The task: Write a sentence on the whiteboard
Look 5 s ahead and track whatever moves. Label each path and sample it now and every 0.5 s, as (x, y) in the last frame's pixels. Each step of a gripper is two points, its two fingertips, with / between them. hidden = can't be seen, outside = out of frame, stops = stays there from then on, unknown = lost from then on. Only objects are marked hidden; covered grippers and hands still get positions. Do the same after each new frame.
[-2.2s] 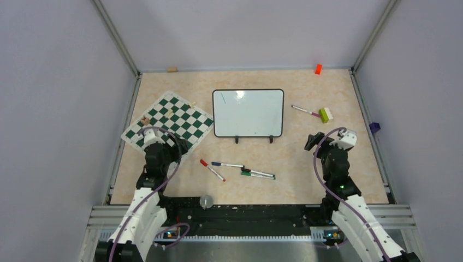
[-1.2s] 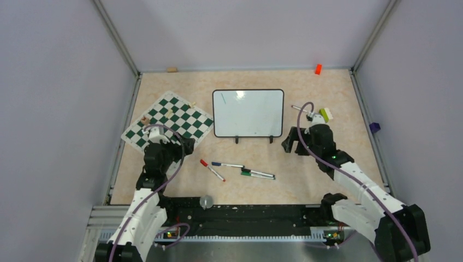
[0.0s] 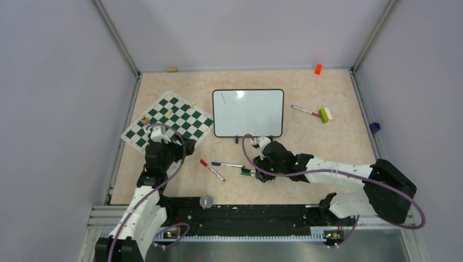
green marker: (258, 176) (258, 175) (255, 172) (254, 167) (253, 162) (248, 163) (244, 165) (240, 166) (237, 173) stops
green marker cap: (246, 174) (246, 172) (245, 164) (245, 157) (245, 151) (240, 152) (237, 154) (237, 155) (232, 162) stops
black-capped marker: (258, 172) (259, 167) (260, 162) stops
robot's left gripper: (180, 145)/(194, 140) (181, 145)/(194, 140) (196, 145)/(206, 142) (203, 144)/(211, 141) (216, 149)/(221, 144) (230, 154)/(234, 148) (234, 151)/(237, 148) (236, 148)/(236, 148) (233, 145)/(233, 145) (227, 145)/(227, 145) (202, 147)/(211, 143)
robot's right gripper: (256, 176)/(262, 172) (255, 175)/(257, 173) (255, 173)/(255, 172) (251, 164)/(252, 163) (251, 159)/(251, 158) (245, 159)/(245, 159) (241, 161)/(241, 161) (240, 161)/(240, 161) (239, 159)/(242, 156) (244, 163)/(251, 158) (237, 180)/(245, 174)

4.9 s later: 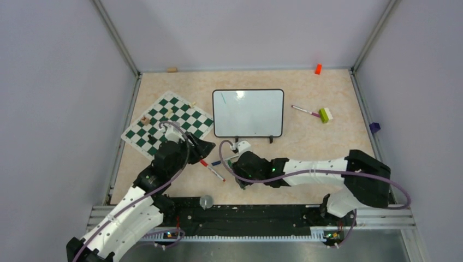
green marker: (237, 174) (237, 174) (235, 169) (231, 159) (230, 160) (230, 159) (229, 151) (227, 139) (228, 137) (236, 141) (258, 148)
green marker cap: (231, 164) hidden hidden (223, 148) (222, 149) (222, 149) (219, 141) (215, 129) (214, 128) (209, 133) (198, 142)
robot's left gripper: (206, 148)/(214, 144) (199, 150)/(209, 146) (210, 148)/(221, 143) (221, 143)/(229, 139) (224, 142)/(227, 140) (225, 143)/(225, 142) (217, 125)/(218, 125) (215, 116)/(215, 116) (215, 119)/(215, 119) (203, 115)/(203, 114) (193, 129)/(193, 129)
robot's right gripper: (236, 179)/(246, 173) (237, 178)/(238, 177) (241, 167)/(241, 167) (231, 160)/(232, 160) (230, 161)/(231, 161) (230, 162)/(231, 161) (230, 144)/(236, 141) (227, 138)/(228, 137) (223, 135)/(223, 135) (232, 146)/(232, 146) (254, 152)/(255, 151)

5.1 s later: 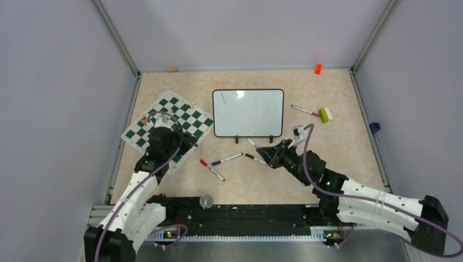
green marker: (262, 149) (263, 148) (265, 147) (264, 146) (264, 145) (265, 142) (265, 145) (256, 136) (251, 129) (255, 130) (262, 131)
robot's left gripper: (195, 140)/(196, 139) (183, 151)/(185, 150) (173, 139)/(181, 135) (181, 127)/(196, 119) (208, 118)/(218, 118) (216, 119)/(221, 119) (219, 127)/(221, 128) (222, 132)/(222, 132) (216, 132)/(225, 134) (225, 124)/(231, 129) (223, 126)/(227, 130)
robot's right gripper: (258, 148)/(259, 148) (263, 150)/(265, 150) (262, 143)/(264, 143) (262, 145)/(263, 145) (261, 142)/(262, 141) (264, 140)/(266, 139) (261, 142)/(263, 141) (250, 130)/(251, 129) (246, 125)/(248, 124) (248, 123)/(250, 122) (257, 123)/(259, 122)

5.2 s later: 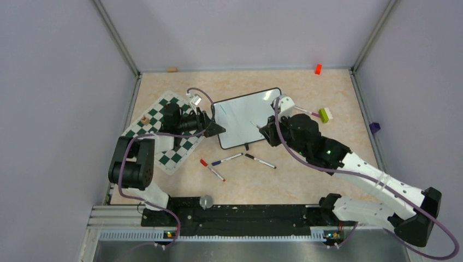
black-framed whiteboard: (250, 119) (250, 119) (250, 119) (250, 119) (250, 119) (250, 118) (253, 122) (260, 130) (259, 128) (260, 120) (259, 126)
green marker: (265, 132) (272, 138) (273, 140) (274, 136) (273, 133) (269, 132) (266, 133) (260, 132) (256, 129) (257, 128) (260, 130)
robot's left gripper: (219, 125)/(225, 129) (219, 131)/(225, 134) (223, 124)/(226, 123) (223, 122)/(226, 125) (221, 122)/(224, 126) (223, 124)/(223, 124) (226, 123)/(226, 123) (231, 129)/(231, 129) (230, 128)/(230, 128) (231, 119)/(231, 119) (230, 124)/(230, 124)
robot's right gripper: (261, 128)/(262, 127) (270, 137)/(271, 136) (271, 140)/(272, 139) (274, 136)/(275, 135) (270, 131)/(272, 130) (266, 130)/(268, 130) (264, 131)/(265, 130) (251, 126)/(253, 125) (250, 124)/(252, 123) (252, 123)/(253, 122) (254, 124)/(256, 123)

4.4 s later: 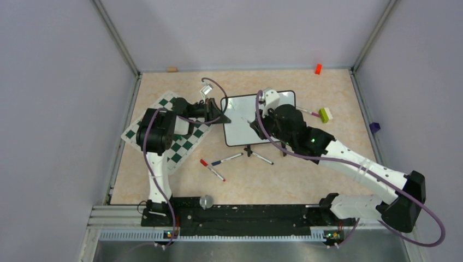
black-framed whiteboard: (260, 119) (259, 125) (261, 127) (264, 127) (267, 126) (269, 121) (269, 119) (270, 118) (269, 117) stops
green marker: (256, 128) (259, 130) (262, 139) (264, 153) (267, 163) (272, 158) (276, 153) (282, 152) (285, 149) (284, 146) (282, 144)
black-capped marker: (259, 156) (261, 159) (262, 160) (263, 159) (264, 158) (267, 152) (270, 147) (271, 146) (271, 145) (270, 143) (270, 142)
robot's left gripper: (231, 120)/(231, 120) (230, 122)/(230, 122) (231, 125)/(231, 125) (235, 126)/(235, 126) (237, 125)/(237, 125) (239, 119)/(239, 119) (240, 117)/(240, 117) stops
robot's right gripper: (251, 123)/(253, 122) (253, 123)/(255, 122) (254, 154)/(256, 153) (252, 161)/(254, 160) (259, 162)/(261, 161) (266, 155)/(268, 155) (269, 153)/(270, 152) (278, 155)/(279, 154) (279, 147)/(280, 147) (277, 146)/(278, 146) (276, 142)/(278, 142)

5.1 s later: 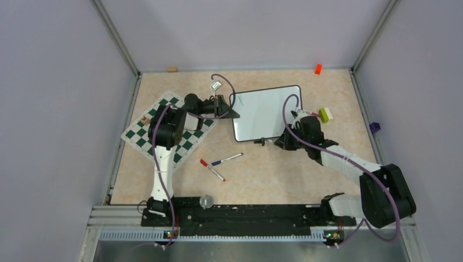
green marker: (282, 144) (283, 146) (284, 148) (285, 148) (288, 141) (290, 136) (289, 133) (284, 131) (279, 129) (267, 122) (256, 114)
black-capped marker: (270, 142) (270, 147) (270, 152) (270, 156) stops
robot's right gripper: (275, 142)/(277, 142) (273, 141)/(274, 142) (275, 150)/(276, 151) (279, 144)/(280, 144) (283, 138)/(284, 138) (285, 133)/(286, 132) (287, 131)/(288, 131) (288, 132)/(289, 131) (283, 128)/(285, 128) (260, 118)/(262, 118) (249, 110)/(250, 110)

